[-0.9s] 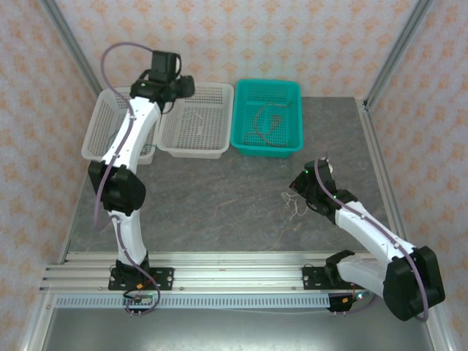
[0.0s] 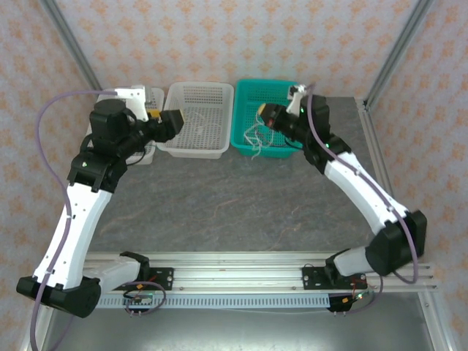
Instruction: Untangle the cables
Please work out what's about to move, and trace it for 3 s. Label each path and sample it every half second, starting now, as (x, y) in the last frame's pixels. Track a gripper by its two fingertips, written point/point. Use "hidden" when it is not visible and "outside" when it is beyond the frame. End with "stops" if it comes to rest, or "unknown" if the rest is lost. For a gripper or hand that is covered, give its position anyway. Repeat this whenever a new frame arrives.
white cable: (257, 136) (216, 98) (204, 125) stops
robot's left gripper: (160, 112)/(179, 111) (160, 136)/(179, 136) (156, 142)/(176, 141) (131, 177)/(159, 172) (125, 186)/(151, 181) (138, 166)/(164, 163) (140, 164)/(166, 161)
robot's right gripper: (261, 109)/(261, 109) (217, 70)/(217, 70) (208, 104)/(219, 106) (266, 136)/(289, 134) (326, 175)/(352, 181) (325, 162)/(350, 171) (324, 160)/(348, 169)

